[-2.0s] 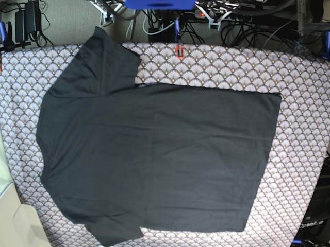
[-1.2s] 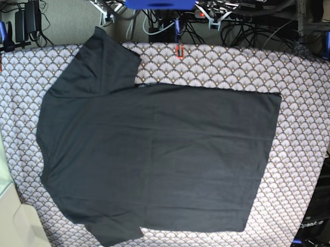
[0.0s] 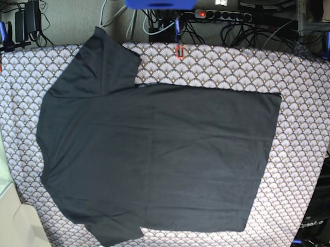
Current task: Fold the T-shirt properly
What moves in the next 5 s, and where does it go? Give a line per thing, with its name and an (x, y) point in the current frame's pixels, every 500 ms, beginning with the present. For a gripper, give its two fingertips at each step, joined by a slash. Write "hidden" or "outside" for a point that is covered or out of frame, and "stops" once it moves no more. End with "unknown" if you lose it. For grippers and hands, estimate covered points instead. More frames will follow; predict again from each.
robot's left gripper: outside outside outside (251, 55)/(251, 55) (263, 97)/(263, 97) (268, 96)/(256, 95) (268, 95)/(257, 95) (269, 95)/(258, 94) (273, 93)/(262, 92) stops
robot's right gripper: outside outside outside (73, 50)/(72, 50) (75, 84)/(72, 85) (87, 67)/(76, 70) (55, 57)/(44, 57) (70, 59)/(58, 59) (72, 62)/(60, 63) (83, 58)/(71, 59) (83, 61)/(72, 61)

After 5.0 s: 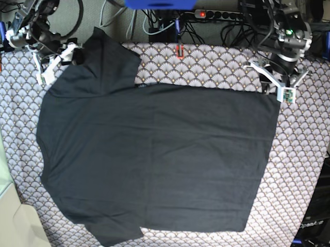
dark grey T-shirt: (148, 148) (148, 148) (148, 148) (148, 148) (148, 148) (148, 151) (149, 158) (149, 168) (148, 173) (149, 176) (149, 178)
robot's left gripper: (273, 94)/(262, 92) (274, 97)/(263, 95) (280, 98)/(271, 100) (280, 97)/(271, 100) (280, 101)/(272, 104) (276, 101)/(275, 101) (277, 123)/(276, 124) (267, 147)/(266, 147) (266, 173)/(265, 173) (261, 169)/(260, 169) (262, 186)/(261, 187)
robot's right gripper: (83, 61)/(72, 61) (85, 61)/(84, 61) (83, 61)/(82, 61) (82, 61)/(81, 62) (80, 62)/(79, 62) (75, 65)/(75, 66) (58, 109)/(57, 109) (68, 150)/(67, 150) (79, 173)/(78, 174) (76, 181)/(76, 181) (74, 196)/(73, 196)

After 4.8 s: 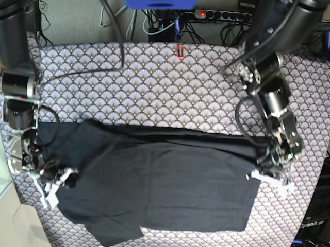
robot's left gripper: (261, 181)/(261, 182) (265, 188)/(264, 188) (267, 188)/(266, 188) (264, 181)/(256, 185) (275, 168)/(265, 170) (275, 139)/(265, 140) (286, 134)/(276, 136) (281, 136)/(272, 138) (278, 139)/(269, 142) (268, 137)/(260, 139) (268, 148)/(259, 152)
robot's right gripper: (75, 187)/(74, 187) (72, 202)/(71, 202) (80, 178)/(79, 178) (70, 177)/(69, 177) (63, 166)/(54, 167) (48, 143)/(39, 142) (47, 139)/(38, 138) (53, 137)/(44, 137) (60, 131)/(54, 132) (57, 133)/(55, 134) (57, 133)/(55, 134)

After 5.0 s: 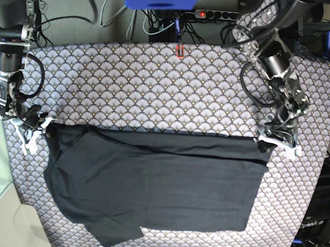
dark grey T-shirt: (152, 179) (152, 179) (152, 179) (152, 179) (153, 179) (154, 169) (157, 148) (158, 129) (157, 126) stops
robot's left gripper: (268, 148)/(259, 152) (273, 141)/(265, 145) (269, 146)/(261, 151) (263, 148)/(263, 149) (274, 159)/(273, 159) (276, 141)/(275, 141) (282, 103)/(281, 103) (284, 78)/(283, 79) (284, 77)/(282, 78) (287, 77)/(280, 79) (290, 76)/(279, 80)
robot's right gripper: (57, 133)/(55, 134) (57, 133)/(55, 133) (57, 132)/(55, 133) (58, 134)/(56, 134) (54, 146)/(53, 147) (53, 125)/(51, 126) (46, 96)/(44, 97) (53, 69)/(51, 70) (53, 71)/(50, 72) (40, 74)/(29, 78) (29, 75)/(18, 78)

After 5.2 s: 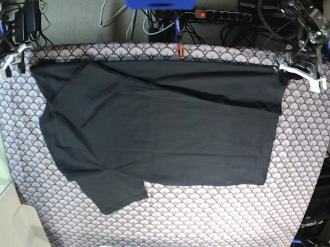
robot's left gripper: (293, 81)/(281, 84) (288, 84)/(288, 84) stops
robot's right gripper: (26, 72)/(14, 75) (44, 71)/(44, 71) (80, 60)/(79, 60) (88, 54)/(87, 54) (89, 60)/(88, 60) (92, 80)/(91, 81) (90, 89)/(88, 90) (86, 86)/(78, 91) (104, 71)/(97, 77) (107, 68)/(100, 75) (107, 67)/(100, 73)

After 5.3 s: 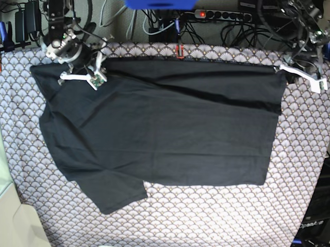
robot's left gripper: (288, 83)/(288, 83) (288, 83)/(288, 83) (287, 81)/(287, 81) (287, 79)/(287, 79) (287, 79)/(287, 79) (287, 80)/(287, 80) (287, 80)/(287, 80) (287, 79)/(287, 79) (292, 99)/(292, 99) (298, 164)/(298, 164) (291, 173)/(291, 173)
robot's right gripper: (106, 71)/(101, 75) (105, 84)/(103, 85) (122, 98)/(121, 100) (106, 121)/(105, 123) (119, 131)/(119, 133) (113, 129)/(113, 131) (120, 128)/(119, 131) (113, 124)/(106, 144) (77, 170)/(60, 190) (71, 171)/(53, 180) (88, 180)/(69, 186)

